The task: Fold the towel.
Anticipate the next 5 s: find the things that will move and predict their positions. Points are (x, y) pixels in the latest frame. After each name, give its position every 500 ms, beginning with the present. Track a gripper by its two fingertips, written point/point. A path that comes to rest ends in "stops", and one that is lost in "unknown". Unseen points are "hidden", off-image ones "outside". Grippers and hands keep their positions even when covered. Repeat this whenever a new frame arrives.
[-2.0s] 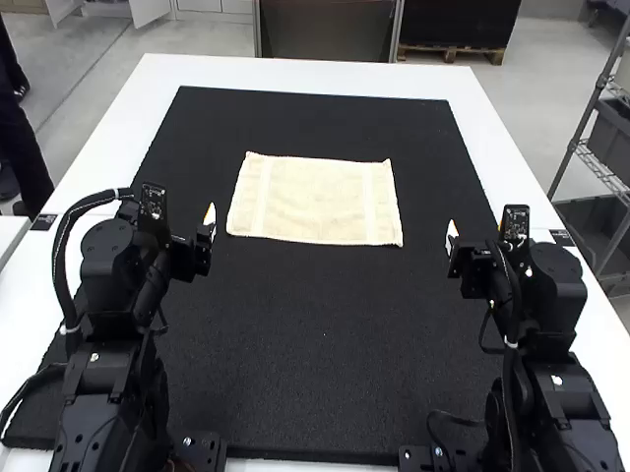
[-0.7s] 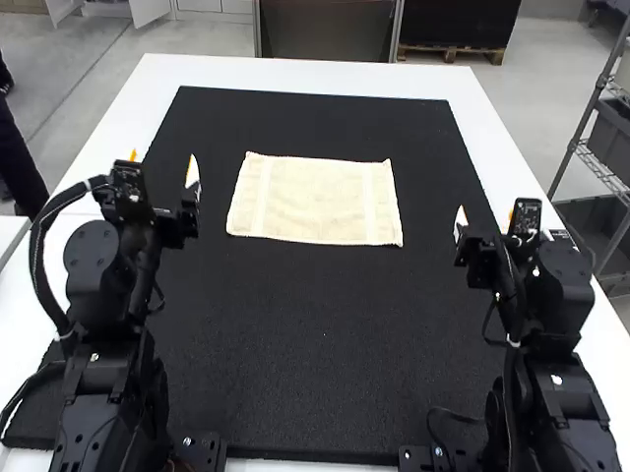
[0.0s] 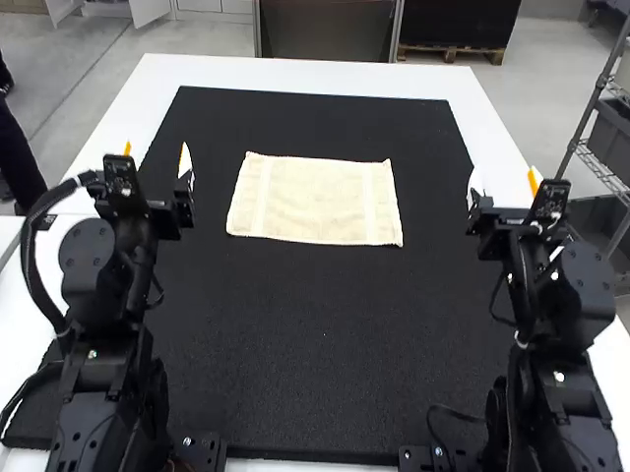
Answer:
robot's left gripper: (132, 147)/(185, 148) (142, 67)/(196, 67) (139, 155)/(182, 148) (148, 150)/(192, 147) (175, 161)/(216, 163) (186, 154)/(224, 156) (201, 167)/(234, 169) (216, 163)/(248, 166) (219, 154)/(250, 158) (222, 150)/(251, 154) (223, 145)/(252, 148)
robot's right gripper: (478, 168)/(533, 166) (484, 87)/(539, 86) (496, 131)/(548, 133) (467, 152)/(511, 145) (439, 169)/(477, 162) (418, 163)/(452, 155) (406, 175)/(436, 168) (394, 165)/(423, 158) (390, 165)/(419, 158) (385, 156)/(413, 151) (383, 151)/(410, 147)

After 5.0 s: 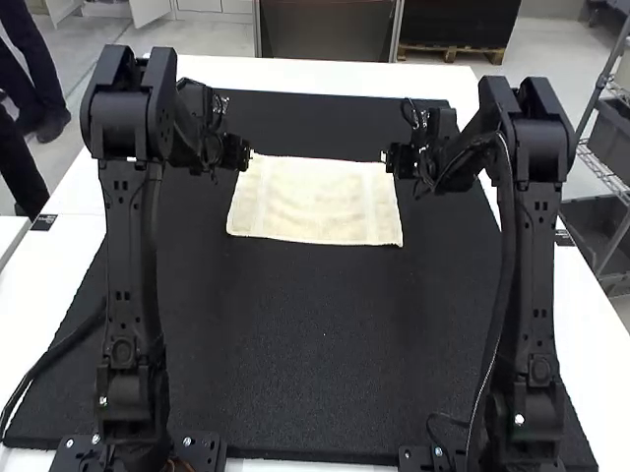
robot's left gripper: (223, 145)/(252, 148) (225, 151)/(253, 154) (226, 152)/(254, 154) (231, 146)/(259, 149) (232, 154)/(260, 157) (236, 150)/(263, 153) (236, 152)/(263, 155) (238, 158)/(261, 161) (242, 160)/(257, 162) (249, 161)/(249, 161) (248, 160)/(248, 160)
robot's right gripper: (383, 151)/(410, 147) (381, 156)/(408, 151) (380, 162)/(406, 158) (376, 157)/(402, 153) (374, 165)/(400, 160) (374, 161)/(399, 157) (372, 166)/(398, 162) (373, 166)/(395, 163) (377, 166)/(390, 165) (381, 166)/(381, 166) (379, 166)/(379, 166)

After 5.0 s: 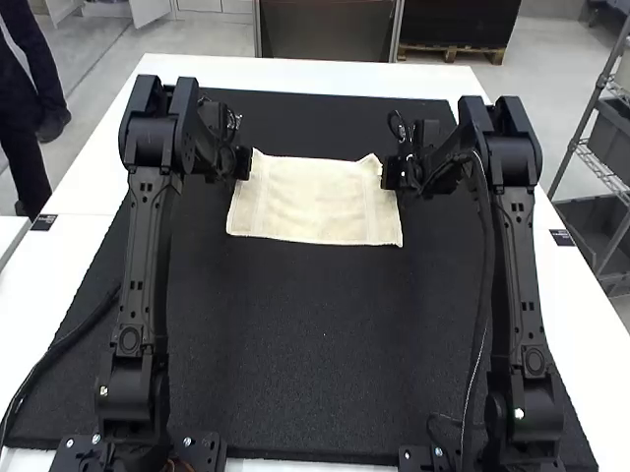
cream towel: (315, 200) (315, 199) (314, 198) (315, 197) (314, 198) (314, 197) (313, 199) (313, 201) (312, 202) (312, 207) (312, 213)
robot's left gripper: (248, 160)/(248, 160) (246, 164)/(246, 164) (244, 161)/(244, 161) (245, 161)/(245, 161) (242, 154)/(242, 154) (237, 157)/(237, 157) (235, 157)/(235, 157) (235, 171)/(235, 171) (232, 173)/(232, 173) (231, 176)/(231, 176) (231, 187)/(231, 187)
robot's right gripper: (379, 166)/(379, 166) (380, 168)/(380, 168) (384, 165)/(384, 165) (389, 152)/(389, 152) (389, 160)/(389, 160) (391, 161)/(391, 161) (393, 166)/(393, 166) (394, 176)/(394, 176) (396, 180)/(396, 180) (397, 188)/(397, 188) (397, 199)/(397, 199)

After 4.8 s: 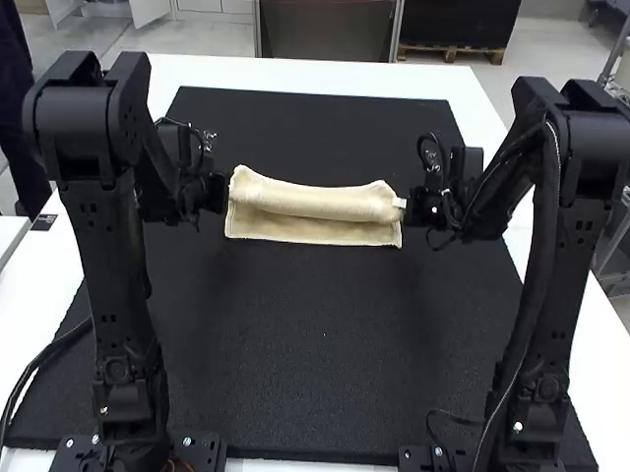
robot's left gripper: (231, 183)/(231, 183) (230, 195)/(230, 195) (229, 200)/(229, 200) (228, 210)/(231, 210) (220, 207)/(233, 210) (204, 200)/(234, 206) (203, 197)/(234, 204) (203, 197)/(234, 204) (203, 197)/(234, 204) (203, 197)/(234, 203) (185, 191)/(218, 195)
robot's right gripper: (397, 196)/(397, 196) (397, 202)/(397, 202) (396, 212)/(396, 212) (398, 220)/(401, 219) (390, 225)/(413, 222) (388, 225)/(412, 221) (382, 223)/(405, 218) (392, 222)/(394, 222) (393, 222)/(393, 222) (391, 201)/(391, 201) (363, 187)/(363, 187)

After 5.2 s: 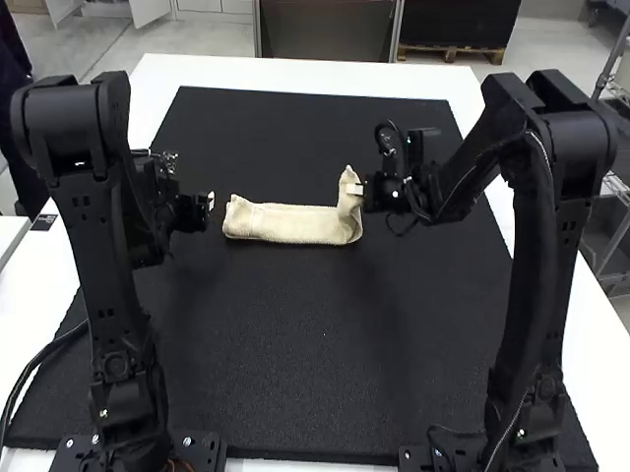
cream towel: (298, 217) (291, 216) (283, 216) (278, 216) (273, 216) (269, 217) stops
robot's right gripper: (350, 184)/(350, 184) (321, 180)/(321, 180) (297, 178)/(297, 178) (278, 180)/(278, 180) (263, 180)/(263, 180) (253, 182)/(258, 179) (247, 179)/(260, 173) (251, 189)/(251, 189) (247, 200)/(247, 200) (247, 214)/(247, 214) (246, 200)/(246, 200)

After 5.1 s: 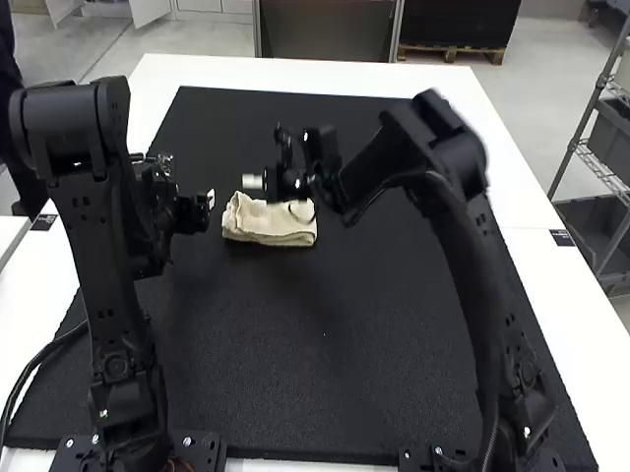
robot's left gripper: (178, 192)/(212, 192) (174, 167)/(209, 168) (166, 126)/(204, 127) (173, 76)/(214, 80) (159, 28)/(208, 37) (161, 48)/(213, 61) (142, 72)/(200, 84) (137, 97)/(196, 108) (139, 112)/(197, 121) (145, 134)/(201, 142) (161, 178)/(212, 187)
robot's right gripper: (244, 180)/(245, 180) (260, 115)/(260, 115) (306, 46)/(306, 46) (386, 0)/(386, 0) (434, 16)/(434, 16) (427, 59)/(461, 47) (448, 89)/(490, 80) (468, 116)/(518, 112) (489, 142)/(544, 145) (480, 172)/(531, 178) (462, 220)/(509, 223)

